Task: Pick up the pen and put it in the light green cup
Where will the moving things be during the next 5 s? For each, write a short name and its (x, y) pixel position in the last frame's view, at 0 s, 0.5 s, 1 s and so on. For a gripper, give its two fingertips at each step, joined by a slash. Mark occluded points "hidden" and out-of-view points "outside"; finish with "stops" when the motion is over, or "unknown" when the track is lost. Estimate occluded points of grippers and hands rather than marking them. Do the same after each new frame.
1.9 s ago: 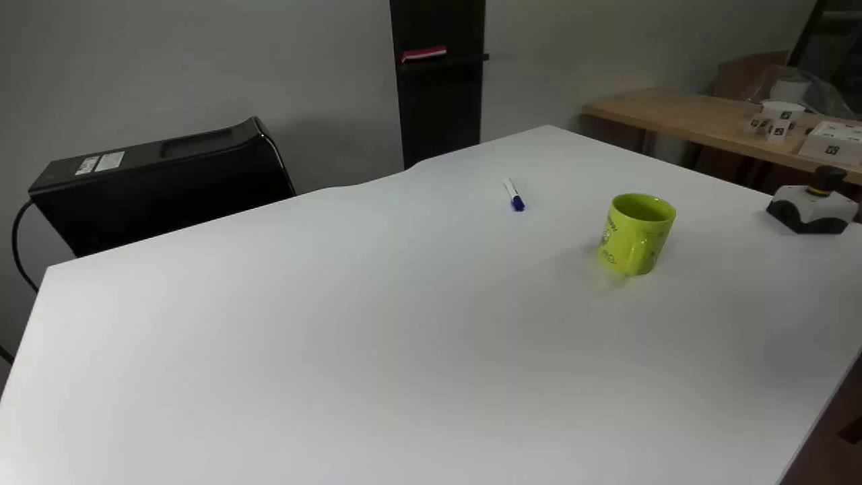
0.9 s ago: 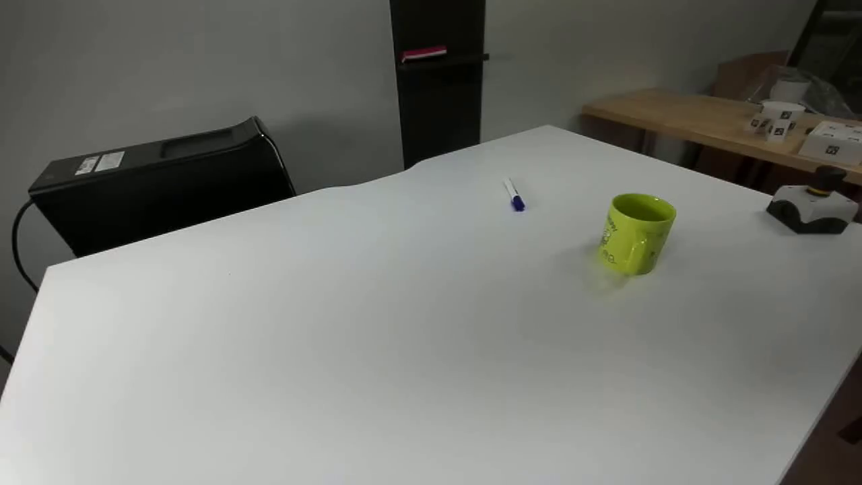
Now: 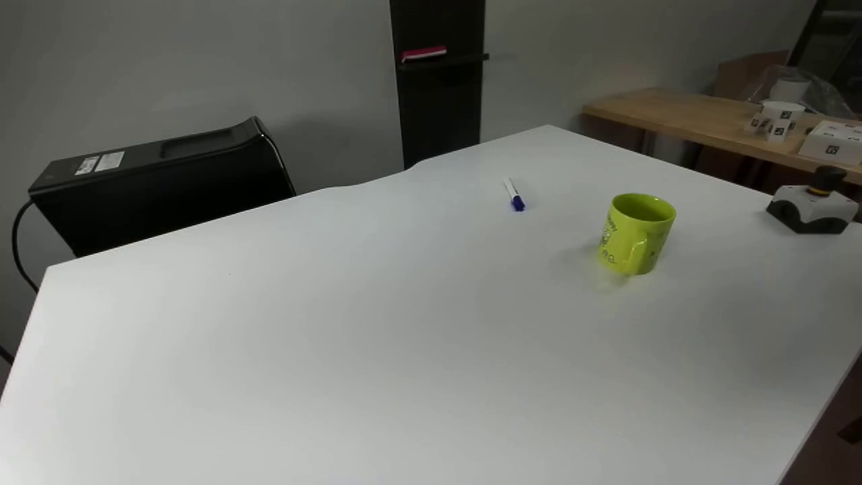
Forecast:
gripper: outside (605, 35)/(549, 39) (571, 50)/(520, 53) (556, 104)/(508, 108) (540, 140)/(495, 145) (537, 155)/(492, 159) (542, 163)/(498, 168) (543, 165)/(499, 170) (549, 194)/(506, 200) (538, 195)/(497, 198) (528, 199)/(499, 200)

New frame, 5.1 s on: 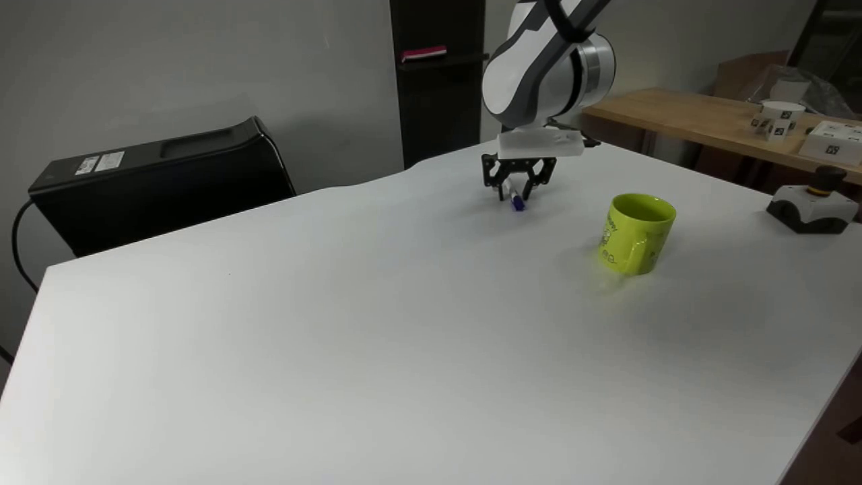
white pen with blue cap: (513, 194) (525, 195) (533, 183) (522, 156) (520, 128) (529, 112) (560, 125) (608, 143) (659, 149) (673, 142) (672, 145)
gripper: (525, 199)/(502, 200) (531, 201)/(520, 202) (541, 189)/(530, 191) (530, 164)/(518, 165) (524, 132)/(512, 134) (533, 114)/(519, 115) (559, 119)/(545, 120) (615, 155)/(599, 157) (670, 155)/(652, 157) (680, 144)/(662, 146) (679, 147)/(662, 149)

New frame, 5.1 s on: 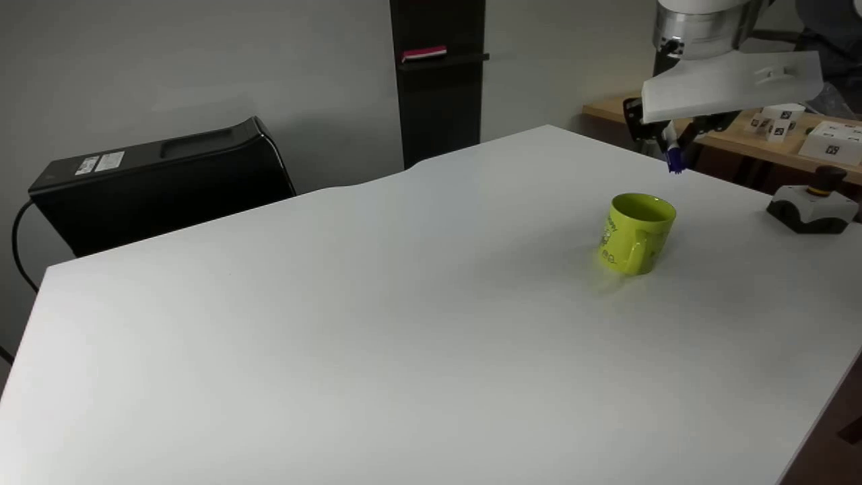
white pen with blue cap: (672, 145) (663, 154) (653, 162) (645, 167) (639, 168) (636, 172) hidden hidden hidden hidden hidden
gripper: (678, 147)/(660, 149) (662, 162)/(644, 163) (657, 170)/(640, 171) (650, 173)/(633, 175) (644, 174)/(628, 176) (638, 180)/(622, 182) (633, 188)/(617, 189) (640, 190)/(624, 192) stops

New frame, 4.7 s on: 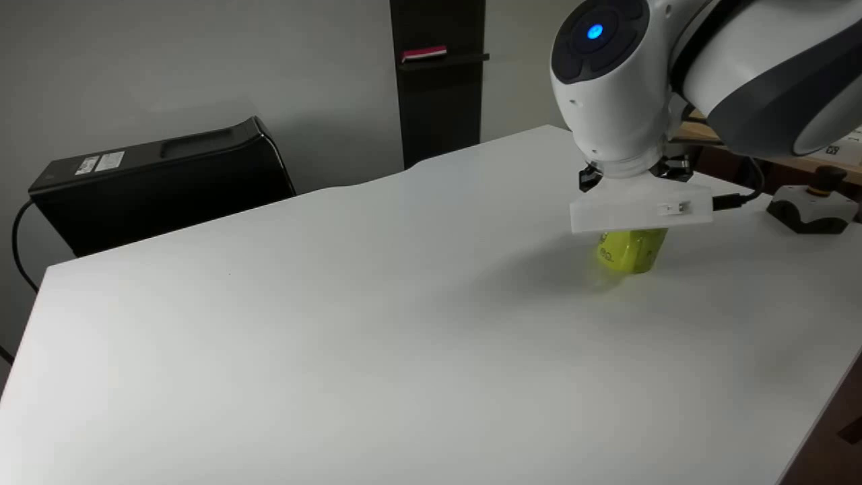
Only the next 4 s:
light green cup: (634, 233) (632, 232) (628, 230) (625, 228) (614, 227) stops
gripper: (643, 196)/(627, 198) (633, 201)/(617, 203) (632, 201)/(608, 204) (644, 198)/(597, 204) (635, 199)/(593, 203) (607, 184)/(599, 184) (578, 162)/(573, 162) (569, 185)/(528, 188) (589, 161)/(519, 171)

